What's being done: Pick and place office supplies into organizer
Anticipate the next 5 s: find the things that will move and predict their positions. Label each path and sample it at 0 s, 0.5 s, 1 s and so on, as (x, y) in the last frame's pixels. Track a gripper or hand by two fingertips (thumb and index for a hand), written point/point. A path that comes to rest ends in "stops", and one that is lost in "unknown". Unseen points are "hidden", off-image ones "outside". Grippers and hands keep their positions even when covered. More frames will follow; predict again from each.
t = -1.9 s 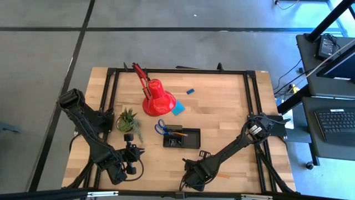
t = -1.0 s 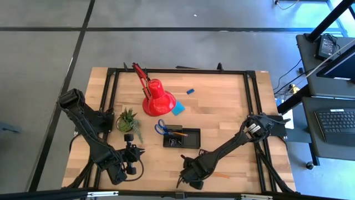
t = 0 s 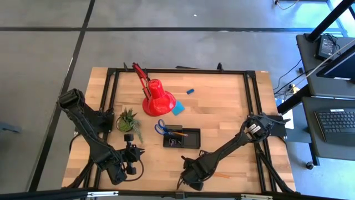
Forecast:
orange pencil: (217, 175) (219, 178) (218, 178) (218, 177) hidden hidden (209, 187) (199, 184) stops
robot's left gripper: (145, 150)/(145, 151) (145, 150)/(145, 151) (145, 150)/(145, 151) (145, 150)/(145, 151) (145, 150)/(145, 151) (145, 150)/(145, 151) (145, 150)/(145, 151) (157, 169)/(156, 174) (175, 174)/(173, 179) (184, 176)/(183, 182) (191, 182)/(189, 187)
robot's right gripper: (199, 172)/(200, 168) (199, 170)/(199, 169) (199, 170)/(199, 169) (198, 169)/(198, 168) (195, 165)/(196, 165) (198, 174)/(198, 173) (199, 176)/(200, 175) (206, 184)/(206, 183) (210, 188)/(210, 187) stops

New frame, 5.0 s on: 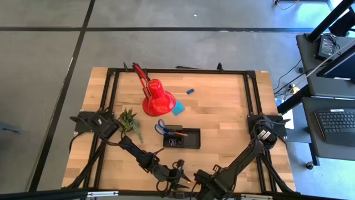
orange pencil: (200, 185) (200, 185) (200, 185) (200, 185) (200, 185) (199, 184) (197, 180) (189, 172) (175, 149) (172, 139) (169, 135)
robot's left gripper: (191, 182)/(189, 187) (194, 179)/(192, 184) (191, 180)/(189, 185) (191, 178)/(189, 183) (190, 179)/(189, 181) (190, 179)/(190, 179) (190, 176)/(190, 176) (187, 171)/(187, 172) (169, 150)/(169, 150) (157, 139)/(157, 140) (151, 133)/(151, 133)
robot's right gripper: (208, 187)/(209, 186) (208, 187)/(209, 186) (207, 187)/(208, 185) (207, 186)/(208, 185) (207, 186)/(208, 185) (207, 186)/(208, 184) (211, 177)/(211, 176) (209, 173)/(210, 172) (214, 173)/(214, 172) (212, 171)/(212, 170) (212, 170)/(212, 170)

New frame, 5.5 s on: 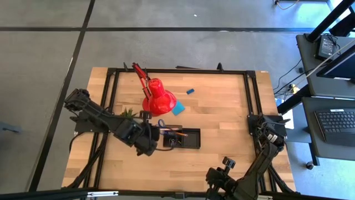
red desk lamp: (156, 96) (156, 96) (156, 96) (153, 94) (142, 97) stops
robot's left gripper: (153, 129)/(153, 129) (158, 128)/(157, 128) (161, 126)/(160, 129) (157, 125)/(156, 129) (149, 133)/(149, 137) (138, 133)/(139, 137) (133, 130)/(133, 133) (126, 113)/(125, 117) (125, 104)/(125, 106) (133, 109)/(133, 111) (134, 106)/(134, 108)
robot's right gripper: (212, 171)/(212, 170) (211, 170)/(211, 169) (211, 170)/(211, 169) (208, 167)/(208, 166) (210, 148)/(211, 147) (222, 128)/(223, 127) (229, 114)/(230, 113) (220, 114)/(220, 113) (219, 98)/(219, 97) (210, 83)/(210, 82) (208, 83)/(209, 80)

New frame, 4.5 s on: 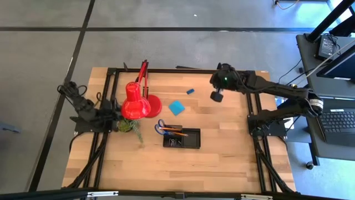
human hand: outside outside outside outside outside (215, 198)/(216, 191) (212, 197)/(212, 189) (212, 196)/(210, 188) (212, 196)/(207, 187) (212, 197)/(207, 188) (212, 198)/(207, 190)
robot's right gripper: (210, 83)/(210, 82) (208, 83)/(209, 80) (206, 85)/(209, 78) (203, 78)/(206, 71) (196, 88)/(195, 81) (192, 91)/(190, 85) (191, 94)/(189, 88) (192, 94)/(190, 89) stops

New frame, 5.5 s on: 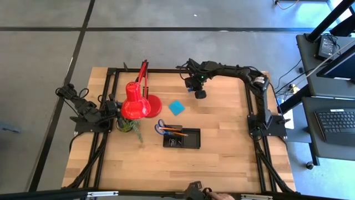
small blue eraser: (191, 89) (184, 107) (177, 124) (172, 137) (170, 142) (171, 142) stops
robot's left gripper: (133, 104)/(134, 106) (133, 104)/(134, 106) (133, 104)/(134, 106) (133, 104)/(134, 106) (133, 104)/(134, 107) (134, 106)/(134, 108) (134, 107)/(134, 109) (134, 107)/(134, 109) (134, 108)/(135, 110) (134, 109)/(135, 112) (135, 114)/(135, 116)
robot's right gripper: (192, 91)/(192, 89) (188, 101)/(187, 99) (181, 127)/(181, 125) (173, 140)/(172, 137) (173, 143)/(173, 140) (174, 142)/(174, 140) (174, 143)/(174, 140) (174, 144)/(174, 138) (180, 135)/(178, 129) (186, 101)/(186, 95) (181, 96)/(180, 91)

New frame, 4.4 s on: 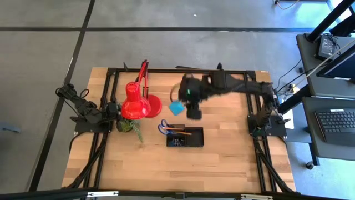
blue sticky note pad: (176, 107) (176, 107) (176, 107) (177, 107) (178, 108) (179, 108) (181, 108) (186, 111) (196, 117) (201, 120) (207, 125)
robot's right gripper: (184, 107)/(184, 100) (182, 96)/(181, 91) (181, 103)/(180, 99) (179, 106)/(178, 101) (178, 109)/(177, 105) (182, 111)/(181, 107) (186, 113)/(186, 109) (189, 117)/(189, 113) (200, 119)/(200, 115) (204, 122)/(204, 117) (210, 128)/(210, 123)

